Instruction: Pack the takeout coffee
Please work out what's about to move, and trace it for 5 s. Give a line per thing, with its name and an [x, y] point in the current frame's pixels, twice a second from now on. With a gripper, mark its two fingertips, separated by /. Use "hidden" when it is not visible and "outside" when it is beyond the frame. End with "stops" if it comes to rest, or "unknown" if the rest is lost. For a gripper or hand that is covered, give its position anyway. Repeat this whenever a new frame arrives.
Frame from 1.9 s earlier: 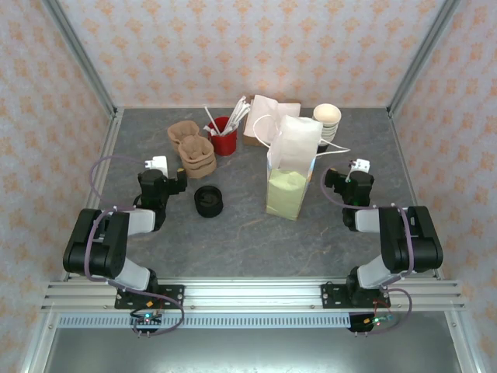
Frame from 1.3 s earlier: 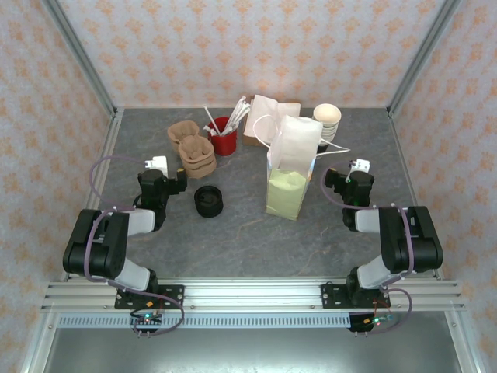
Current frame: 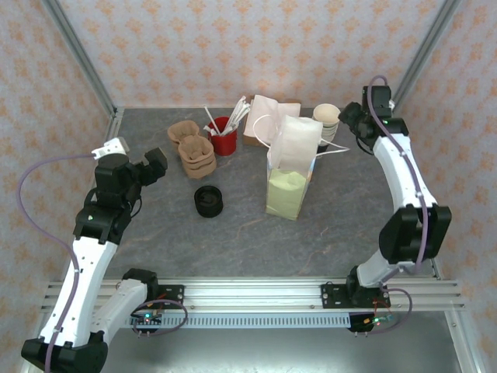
green paper cup: [326, 119] [326, 119] [326, 119] [326, 119] [324, 118] [328, 109] [335, 96] [379, 117] [349, 210] [321, 229] [300, 233]
robot's left gripper: [126, 166]/[155, 152] [132, 167]/[161, 155] [132, 168]/[161, 155] [128, 169]/[157, 156] [125, 169]/[154, 156] [124, 168]/[153, 155] [121, 163]/[150, 150] [124, 166]/[153, 153] [156, 194]/[181, 181] [175, 197]/[200, 187] [183, 199]/[202, 192]
robot's right gripper: [348, 115]/[363, 129] [332, 112]/[345, 121] [334, 115]/[342, 121] [336, 115]/[341, 119] [336, 116]/[339, 118] [339, 115]/[339, 115] [353, 96]/[353, 96] [397, 121]/[397, 121] [369, 208]/[369, 208] [340, 228]/[340, 228] [326, 228]/[326, 228]

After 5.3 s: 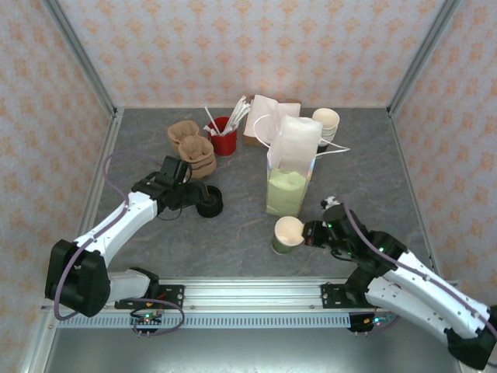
green paper cup: [287, 235] [253, 226] [244, 219] [238, 218] stops
black cup lid: [208, 198] [208, 198] [208, 198] [208, 198] [207, 195] [206, 190] [206, 187] [207, 188] [208, 188] [213, 189] [225, 190]
robot's left gripper: [185, 199]/[202, 194] [191, 202]/[200, 199] [193, 201]/[198, 200] [193, 202]/[198, 201] [194, 202]/[198, 201] [192, 193]/[195, 192] [190, 190]/[194, 189] [192, 191]/[196, 191] [193, 192]/[197, 191] [191, 191]/[201, 190] [187, 173]/[203, 179]
robot's right gripper: [304, 228]/[304, 228] [269, 220]/[269, 220] [260, 212]/[260, 212] [253, 212]/[253, 212] [246, 209]/[255, 210] [231, 191]/[244, 192] [216, 184]/[232, 184] [215, 183]/[229, 184] [218, 184]/[224, 185] [222, 184]/[223, 184] [235, 183]/[236, 183]

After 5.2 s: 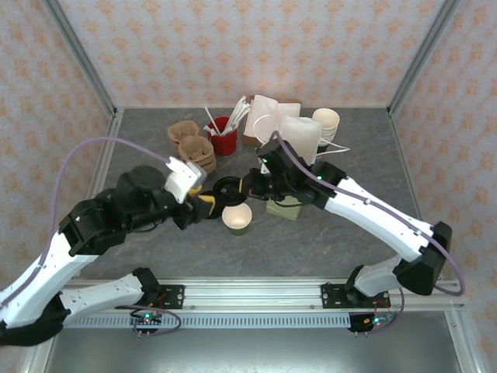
black cup lid: [230, 191] [240, 203] [251, 215] [254, 220] [253, 221] [253, 217] [243, 203] [234, 207] [233, 211] stops
robot's left gripper: [202, 187]/[214, 198] [222, 197]/[229, 220] [237, 211]/[238, 234] [242, 216]/[242, 231] [242, 220]/[242, 227] [246, 218]/[247, 222] [230, 202]/[231, 203] [220, 207]/[220, 207] [222, 211]/[223, 211] [223, 213]/[224, 212] [219, 217]/[224, 215]
robot's right gripper: [243, 188]/[244, 188] [267, 204]/[267, 204] [265, 215]/[266, 216] [264, 218]/[264, 218] [264, 218]/[264, 218] [267, 202]/[278, 205] [280, 196]/[289, 198] [251, 218]/[260, 220] [249, 212]/[260, 217] [244, 211]/[256, 217] [243, 211]/[257, 218]

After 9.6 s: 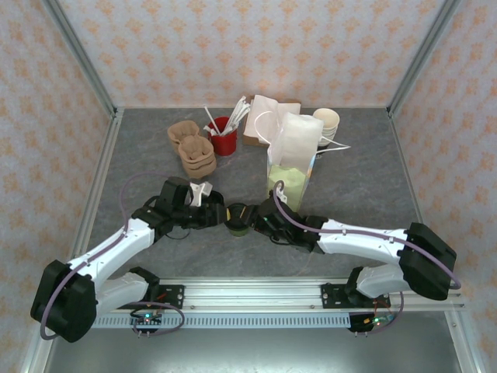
brown pulp cup carrier: [190, 142] [190, 142] [190, 142] [190, 142] [190, 142] [190, 142] [190, 142] [190, 142] [190, 138] [190, 132] [184, 118]
robot's left gripper: [221, 219]/[230, 216] [222, 214]/[231, 211] [221, 207]/[231, 204] [209, 180]/[221, 179] [181, 158]/[199, 152] [169, 158]/[181, 147] [178, 161]/[186, 153] [181, 158]/[187, 152] [184, 157]/[188, 153] [187, 147]/[187, 146] [177, 126]/[178, 126]
robot's right gripper: [246, 213]/[256, 218] [244, 215]/[257, 220] [241, 210]/[256, 215] [242, 200]/[257, 204] [253, 195]/[267, 197] [273, 190]/[287, 193] [283, 191]/[297, 194] [286, 191]/[299, 194] [289, 190]/[302, 193] [290, 190]/[303, 193] [293, 188]/[305, 191]

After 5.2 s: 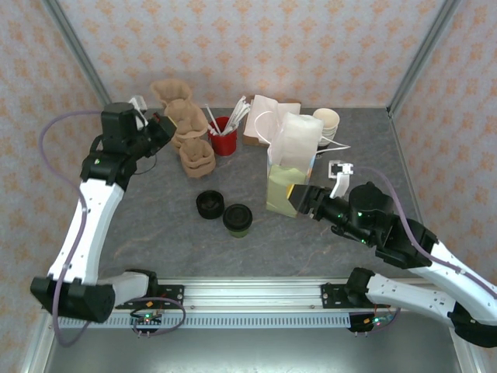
brown pulp cup carrier: [180, 110] [206, 124] [231, 139] [242, 142] [258, 141] [273, 155] [262, 174] [258, 181] [258, 183] [259, 183] [262, 180]
robot's left gripper: [173, 124]/[173, 124] [194, 142]/[194, 142] [215, 163]/[215, 163] [222, 165]/[222, 165] [213, 155]/[224, 162] [223, 147]/[234, 166] [252, 167]/[257, 190] [256, 170]/[259, 195] [259, 172]/[261, 192] [261, 173]/[263, 187] [262, 170]/[264, 182]
robot's right gripper: [288, 186]/[300, 187] [266, 183]/[274, 179] [253, 180]/[260, 175] [255, 179]/[259, 175] [274, 173]/[274, 173] [291, 181]/[291, 181] [279, 201]/[279, 201] [277, 204]/[277, 204] [279, 205]/[279, 205] [279, 205]/[279, 205] [293, 199]/[302, 198]

